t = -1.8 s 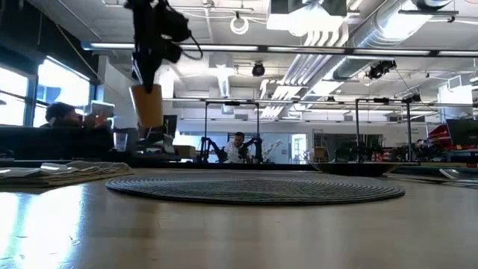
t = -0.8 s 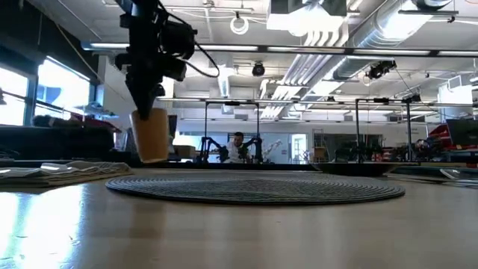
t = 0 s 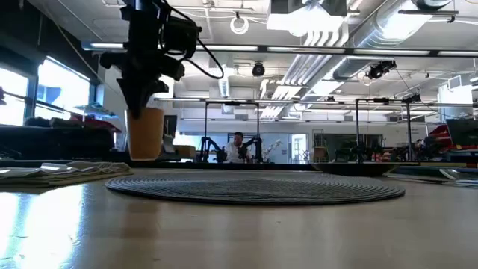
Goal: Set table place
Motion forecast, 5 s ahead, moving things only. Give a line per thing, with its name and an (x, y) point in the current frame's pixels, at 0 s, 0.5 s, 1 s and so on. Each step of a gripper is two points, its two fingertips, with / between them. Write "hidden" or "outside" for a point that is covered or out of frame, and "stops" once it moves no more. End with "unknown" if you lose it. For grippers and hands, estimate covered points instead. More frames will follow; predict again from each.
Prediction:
orange cup: (145, 134) (158, 127) (155, 138) (154, 146) (154, 147) (156, 147) (159, 147) (162, 147) stops
left gripper: (136, 120)/(138, 118) (148, 113)/(150, 111) (144, 124)/(147, 123) (142, 133)/(145, 131) (142, 134)/(145, 133) (144, 134)/(147, 133) (148, 133)/(151, 132) (151, 132)/(154, 131) (152, 130)/(155, 129) (147, 128)/(158, 128) (168, 95)/(176, 97)

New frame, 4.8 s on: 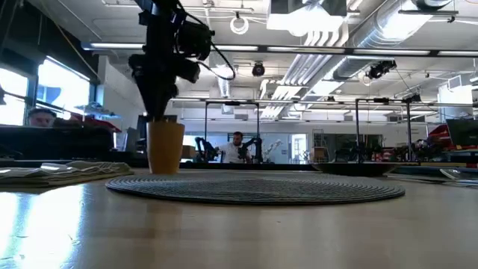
left gripper: (152, 118)/(161, 121) (191, 62)/(199, 61) (225, 16)/(233, 12) (237, 16)/(246, 11) (234, 21)/(242, 18) (232, 24)/(240, 22) (230, 28)/(238, 25) (229, 29)/(237, 27) (228, 32)/(236, 29) (224, 37)/(232, 34) (221, 40)/(228, 37)
right gripper: outside outside outside outside (352, 50)/(361, 50) (361, 70)/(371, 69) (360, 86)/(374, 88) (361, 98)/(377, 100) (367, 111)/(383, 113) (374, 123)/(391, 126) (378, 135)/(399, 141)

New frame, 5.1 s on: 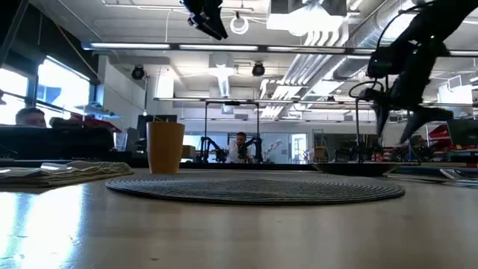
right gripper: (379, 137)/(400, 143) (396, 141)/(421, 142) (397, 153)/(422, 153) (394, 157)/(416, 157) (385, 159)/(405, 162) (379, 162)/(400, 163) (390, 155)/(410, 155) (379, 139)/(399, 139) (384, 121)/(402, 122) (389, 122)/(407, 125) (384, 137)/(403, 140)

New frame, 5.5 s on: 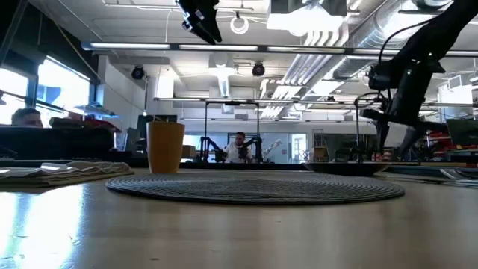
dark green floral plate: (346, 169) (346, 169) (344, 169) (344, 169) (344, 169) (344, 169) (338, 169) (329, 165) (319, 160) (323, 152) (310, 114)
right gripper: (380, 152)/(400, 156) (370, 158)/(391, 164) (376, 163)/(394, 170) (369, 163)/(386, 171) (369, 164)/(386, 172) (367, 164)/(383, 173) (364, 164)/(378, 171) (365, 162)/(370, 166) (354, 155)/(357, 158) (354, 137)/(357, 140) (343, 108)/(345, 110)

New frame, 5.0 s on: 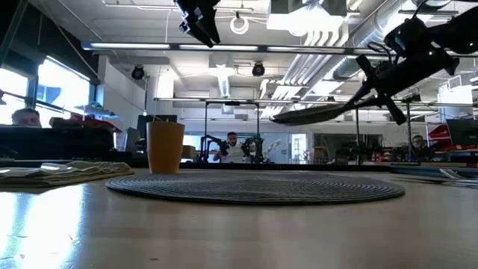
dark green floral plate: (310, 114) (297, 93) (283, 86) (277, 95) (271, 104) (282, 118) (231, 111) (242, 124) (233, 130) (232, 138) (239, 147)
left gripper: (211, 47)/(219, 43) (212, 47)/(218, 43) (207, 53)/(211, 47) (208, 67)/(211, 57) (209, 80)/(211, 66) (202, 61)/(207, 49) (196, 53)/(202, 41) stops
right gripper: (343, 108)/(345, 110) (331, 81)/(334, 85) (322, 74)/(325, 79) (313, 79)/(317, 84) (305, 85)/(309, 89) (300, 97)/(305, 99) (258, 89)/(264, 91) (265, 96)/(270, 97) (260, 101)/(265, 102) (258, 110)/(264, 111) (262, 120)/(267, 121)

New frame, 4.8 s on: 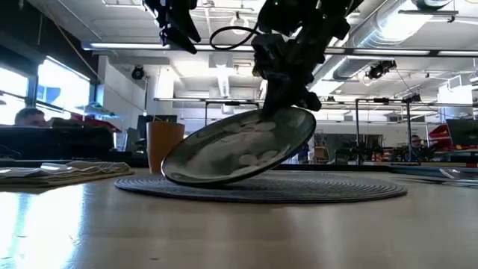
dark green floral plate: (239, 146) (240, 147) (240, 149) (238, 157) (242, 170) stops
left gripper: (196, 53)/(200, 42) (196, 53)/(200, 42) (196, 53)/(200, 42) (196, 53)/(199, 42) (196, 53)/(200, 42) (196, 53)/(200, 42) (193, 37)/(196, 21) (185, 47)/(191, 29) (185, 42)/(189, 25) (182, 46)/(184, 30) (183, 46)/(184, 31)
right gripper: (261, 120)/(267, 120) (262, 122)/(267, 123) (262, 125)/(267, 126) (260, 137)/(266, 139) (260, 136)/(268, 141) (249, 124)/(258, 129) (238, 11)/(243, 19) (262, 44)/(267, 53) (271, 59)/(279, 68) (321, 47)/(332, 53) (390, 58)/(401, 60)

